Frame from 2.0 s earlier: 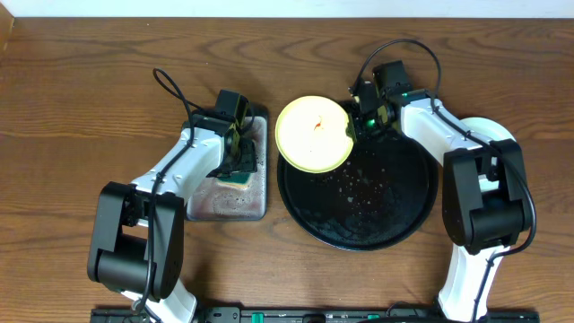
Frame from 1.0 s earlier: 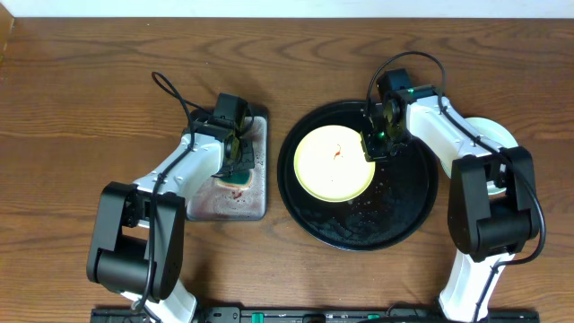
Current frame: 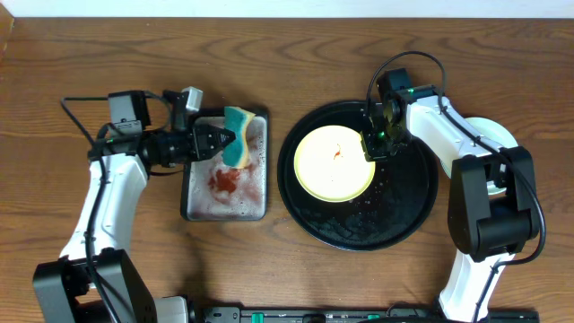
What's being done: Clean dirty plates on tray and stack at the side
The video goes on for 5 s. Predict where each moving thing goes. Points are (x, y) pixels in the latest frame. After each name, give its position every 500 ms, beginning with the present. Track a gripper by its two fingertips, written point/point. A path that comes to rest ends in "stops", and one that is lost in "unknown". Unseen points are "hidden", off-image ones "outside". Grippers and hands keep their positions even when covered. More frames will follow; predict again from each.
green and yellow sponge: (237, 136) (236, 134) (236, 134) (236, 134) (272, 134) (320, 149) (321, 157) (340, 157) (340, 156) (335, 158) (322, 156)
robot's left gripper: (232, 135)/(233, 135) (230, 132)/(231, 132) (231, 132)/(231, 132) (230, 132)/(231, 132) (257, 137)/(259, 137) (324, 141)/(326, 141) (323, 158)/(325, 158) (347, 148)/(349, 149) (315, 154)/(317, 154) (341, 157)/(342, 157) (318, 163)/(320, 164)

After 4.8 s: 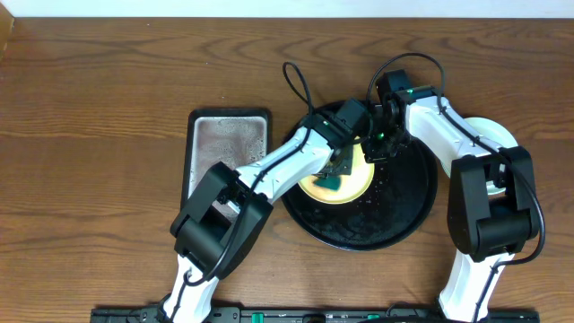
yellow plate: (335, 165) (334, 165) (334, 165) (361, 143) (376, 124) (379, 117) (379, 116) (378, 115) (378, 111) (414, 109) (460, 131)
green and yellow sponge: (333, 168) (306, 139) (233, 142) (236, 158) (237, 161) (237, 159) (238, 158) (238, 156) (237, 152) stops
robot's left gripper: (329, 167)/(331, 167) (306, 134)/(308, 134) (230, 133)/(232, 133) (222, 156)/(247, 155) (222, 176)/(243, 175) (216, 172)/(247, 171) (228, 160)/(244, 159) (219, 153)/(250, 146) (215, 169)/(247, 163) stops
robot's right gripper: (373, 160)/(373, 160) (372, 160)/(373, 160) (370, 159)/(370, 159) (398, 128)/(398, 128) (407, 109)/(407, 109) (408, 101)/(408, 101) (408, 101)/(408, 101) (404, 98)/(404, 98) (405, 90)/(405, 90) (431, 96)/(431, 96) (520, 166)/(520, 166)

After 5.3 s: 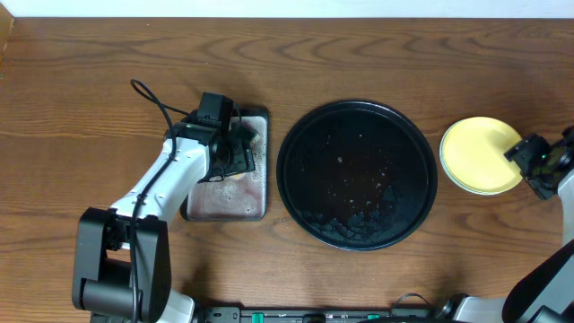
robot's left gripper: (215, 169)/(248, 163) (204, 171)/(241, 164) (180, 186)/(221, 180) (173, 193)/(215, 188) (173, 193)/(215, 188) (173, 193)/(215, 189) (173, 193)/(215, 189) (173, 193)/(215, 188) (162, 189)/(203, 182) (159, 179)/(201, 177) (162, 184)/(204, 183)
robot's right gripper: (513, 151)/(533, 176) (410, 157)/(449, 162) (429, 160)/(480, 155) (425, 201)/(475, 197) (425, 201)/(476, 194) (418, 178)/(473, 165) (408, 191)/(457, 179) stops

